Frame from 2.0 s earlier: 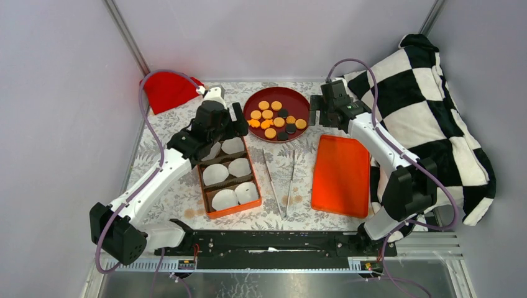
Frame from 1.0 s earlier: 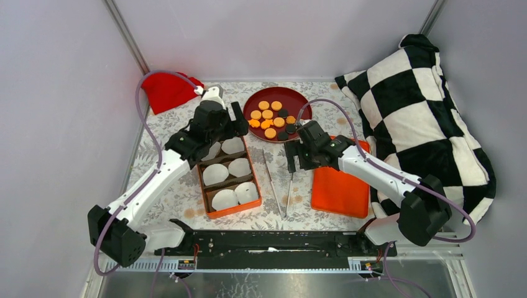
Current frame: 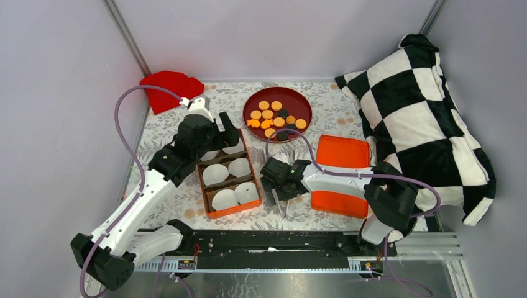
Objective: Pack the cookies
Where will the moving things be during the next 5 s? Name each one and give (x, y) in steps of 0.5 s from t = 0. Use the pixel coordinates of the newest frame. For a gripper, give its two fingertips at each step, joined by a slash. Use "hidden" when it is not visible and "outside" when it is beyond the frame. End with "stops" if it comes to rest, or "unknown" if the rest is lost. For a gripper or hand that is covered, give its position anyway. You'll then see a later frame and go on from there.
metal tongs: (280, 181) (279, 180) (277, 174) (276, 151) (279, 131) (280, 120) (282, 114) (282, 114) (282, 115) (283, 118) (283, 120)
robot's left gripper: (218, 136)/(239, 132) (218, 141)/(239, 137) (219, 142)/(240, 139) (222, 144)/(242, 140) (222, 143)/(243, 140) (220, 143)/(241, 139) (221, 145)/(242, 141) (220, 144)/(241, 141) (220, 144)/(241, 140) (216, 131)/(235, 126) (206, 126)/(224, 117)
robot's right gripper: (274, 202)/(295, 194) (268, 196)/(289, 189) (282, 192)/(287, 191) (283, 166)/(292, 163) (285, 149)/(295, 146) (281, 134)/(291, 131) (279, 124)/(289, 122) (279, 123)/(288, 121) (282, 124)/(289, 123) (285, 118)/(292, 117) (281, 132)/(287, 131)

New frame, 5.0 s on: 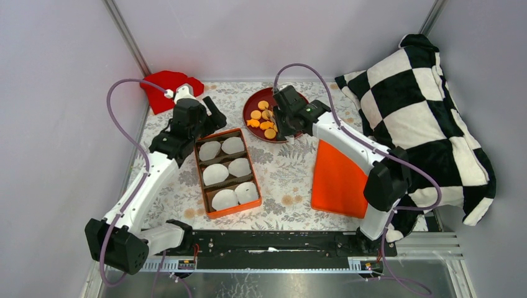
metal tongs: (283, 120) (285, 118) (287, 131) (290, 145) (292, 151) (293, 150) (295, 149) (298, 128) (298, 124) (292, 123) (284, 118)
robot's left gripper: (206, 125)/(224, 116) (208, 130)/(226, 121) (209, 131)/(227, 122) (211, 135)/(229, 126) (214, 136)/(232, 128) (217, 139)/(234, 131) (218, 141)/(235, 133) stops
robot's right gripper: (281, 132)/(287, 131) (286, 128)/(292, 127) (284, 127)/(296, 125) (283, 135)/(298, 131) (292, 165)/(308, 162) (291, 163)/(302, 161) (297, 162)/(301, 161) (295, 142)/(304, 141) (296, 142)/(306, 140) (291, 140)/(301, 137) (284, 132)/(293, 129)

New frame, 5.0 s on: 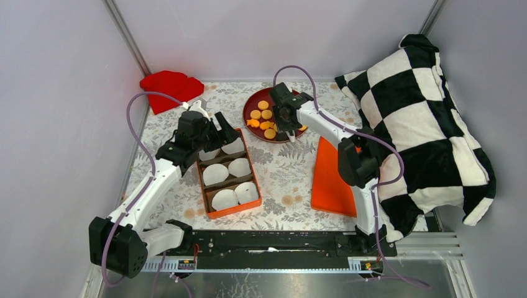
metal tongs: (283, 118) (285, 116) (269, 130) (245, 151) (245, 153) (248, 150) (272, 129) (279, 123) (276, 121) (275, 122) (259, 128)
round orange cookie: (268, 114) (268, 114) (268, 114) (268, 114) (268, 114) (268, 114) hidden (268, 114) hidden hidden (249, 111)
robot's left gripper: (222, 140)/(238, 134) (222, 140)/(238, 133) (203, 128)/(221, 119) (192, 123)/(208, 111) (194, 125)/(210, 113) (196, 125)/(212, 114) (198, 124)/(214, 113) (199, 124)/(214, 113) (200, 127)/(215, 116) (200, 127)/(215, 117) (179, 113)/(191, 98)
robot's right gripper: (284, 131)/(293, 129) (286, 131)/(294, 129) (266, 130)/(275, 127) (249, 163)/(257, 158) (250, 164)/(258, 159) (248, 162)/(257, 156) (262, 145)/(272, 140) (278, 140)/(288, 137) (276, 137)/(285, 135) (279, 134)/(285, 133) (264, 133)/(271, 130)

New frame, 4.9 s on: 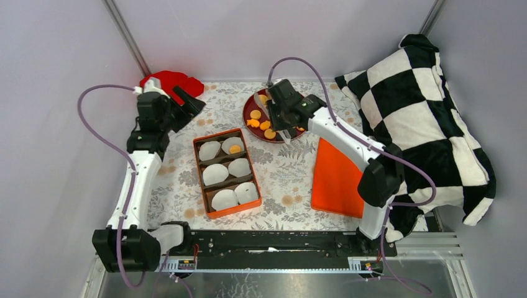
metal tongs: (271, 117) (225, 158) (224, 157) (223, 156) (244, 136) (263, 120) (263, 122) (263, 123) (263, 123) (269, 120) (259, 159)
round orange cookie: (263, 99) (210, 145) (209, 146) (209, 151) stops
round orange cookie: (256, 114) (256, 114) (256, 114) (256, 114) hidden hidden hidden hidden hidden (259, 103) (243, 146)
robot's left gripper: (189, 116)/(203, 103) (174, 118)/(183, 101) (176, 121)/(184, 105) (178, 122)/(187, 106) (177, 120)/(186, 105) (178, 120)/(187, 105) (179, 122)/(188, 106) stops
robot's right gripper: (273, 127)/(280, 125) (230, 165)/(236, 161) (230, 167)/(236, 162) (226, 164)/(235, 157) (243, 151)/(253, 144) (269, 132)/(279, 128) (262, 134)/(271, 131) (265, 136)/(274, 133) (264, 135)/(271, 132) (270, 131)/(278, 128) (259, 179)/(266, 174)

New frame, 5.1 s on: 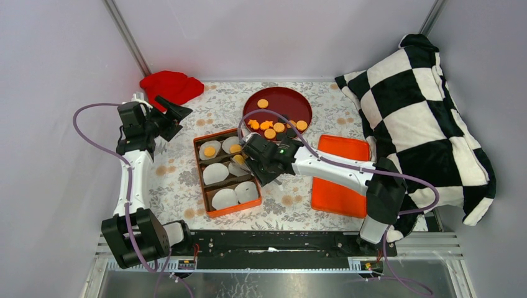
metal tongs: (256, 170) (257, 172) (260, 171) (274, 169) (280, 169) (280, 169) (281, 169) (281, 164) (283, 156) (285, 156) (285, 174)
robot's left gripper: (181, 124)/(190, 109) (182, 125)/(191, 110) (183, 125)/(192, 110) (184, 124)/(192, 110) (184, 125)/(193, 111) (187, 131)/(195, 116) (188, 132)/(196, 118) (188, 134)/(197, 119) (194, 133)/(203, 119) (201, 131)/(211, 118) (201, 130)/(212, 117)
robot's right gripper: (261, 181)/(268, 176) (262, 184)/(269, 179) (262, 181)/(271, 175) (265, 142)/(274, 138) (284, 164)/(296, 158) (286, 175)/(302, 168) (281, 183)/(297, 177) (282, 179)/(289, 176) (285, 168)/(292, 165) (282, 162)/(289, 160) (286, 188)/(293, 185)

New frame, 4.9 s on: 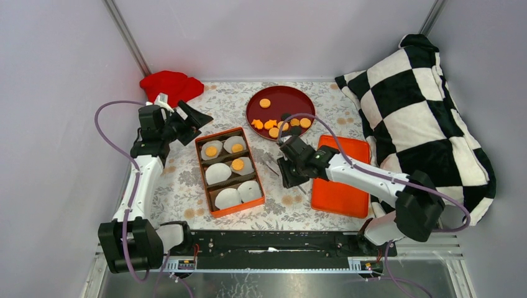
metal tongs: (285, 173) (284, 180) (284, 180) (285, 177) (280, 151) (278, 123) (271, 116) (270, 115) (274, 116) (270, 118) (249, 147)
round orange cookie: (264, 103) (264, 103) (264, 103) (264, 103) (264, 103) (264, 103) hidden hidden hidden (259, 101) (232, 130)
robot's left gripper: (201, 130)/(212, 117) (203, 133)/(213, 121) (205, 139)/(215, 126) (211, 140)/(222, 128) (219, 136)/(231, 126) (216, 134)/(229, 124) (216, 133)/(229, 123) (216, 133)/(229, 123) (216, 134)/(229, 124) (214, 133)/(227, 123) (185, 130)/(195, 115)
robot's right gripper: (285, 185)/(291, 182) (284, 192)/(295, 189) (283, 194)/(297, 188) (288, 194)/(294, 192) (279, 166)/(288, 162) (283, 140)/(291, 136) (270, 125)/(277, 122) (268, 122)/(277, 119) (271, 124)/(275, 123) (281, 124)/(288, 122) (247, 166)/(253, 161)

